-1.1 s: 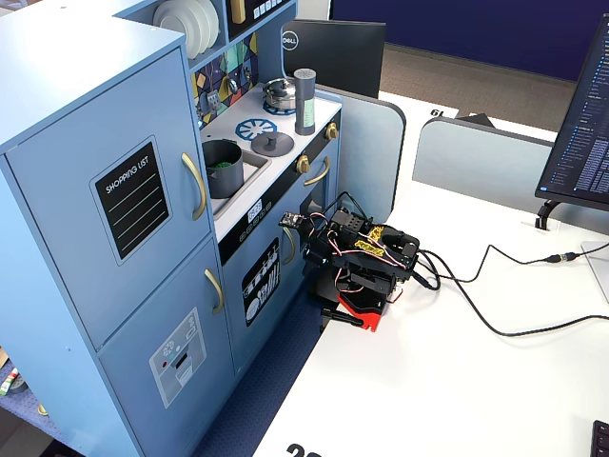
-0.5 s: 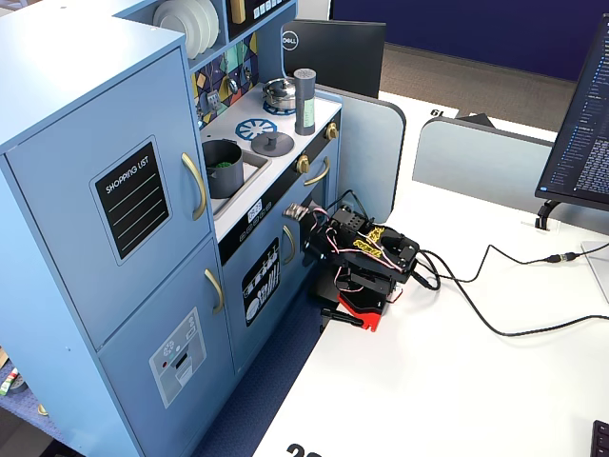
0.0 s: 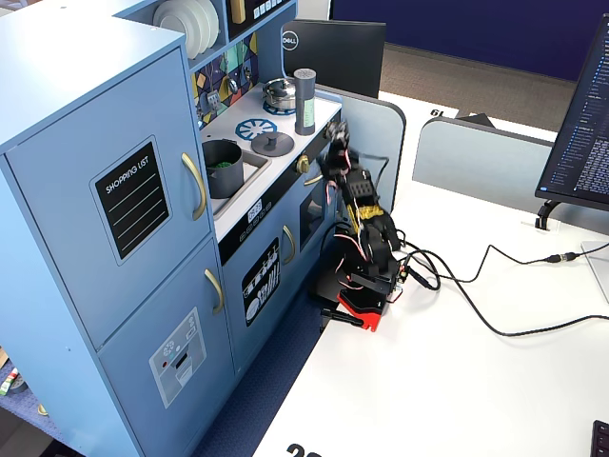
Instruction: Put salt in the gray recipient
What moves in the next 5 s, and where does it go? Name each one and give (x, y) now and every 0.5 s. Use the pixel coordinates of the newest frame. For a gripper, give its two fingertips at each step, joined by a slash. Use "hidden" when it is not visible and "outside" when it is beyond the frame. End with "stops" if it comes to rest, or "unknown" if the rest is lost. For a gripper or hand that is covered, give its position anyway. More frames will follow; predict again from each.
gray salt shaker: (304, 102) (304, 102) (304, 102) (303, 101) (301, 98) (259, 101) (228, 117) (215, 129) (212, 129) (211, 118) (209, 110)
black robot gripper: (317, 160)/(326, 164) (296, 118)/(322, 119) (286, 110)/(315, 106) (284, 102)/(311, 100) (285, 94)/(309, 96) (253, 86)/(263, 108) (227, 100)/(225, 127) (214, 113)/(207, 139) (211, 113)/(204, 140) (207, 100)/(202, 129) (197, 89)/(200, 122)

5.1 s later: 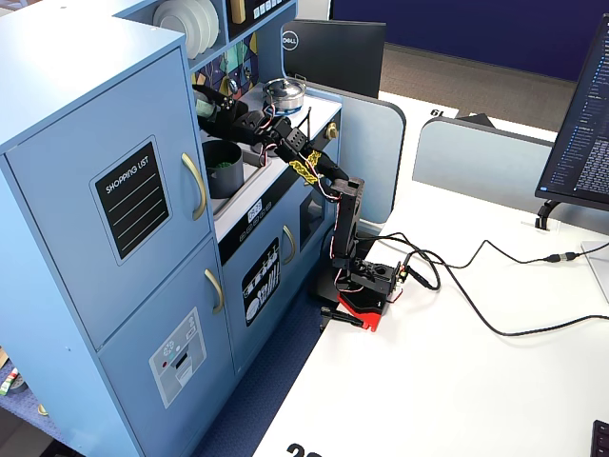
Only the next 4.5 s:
gray salt shaker: (208, 109) (256, 98) (304, 88) (303, 94) (302, 100) stops
black robot gripper: (195, 87)/(200, 121) (242, 87)/(255, 102) (288, 88)/(311, 83) (288, 93)/(311, 89) (287, 98)/(310, 96) (292, 148)/(309, 146) (297, 198)/(307, 197) (301, 241)/(305, 241) (301, 259)/(305, 258) (302, 272)/(305, 271)

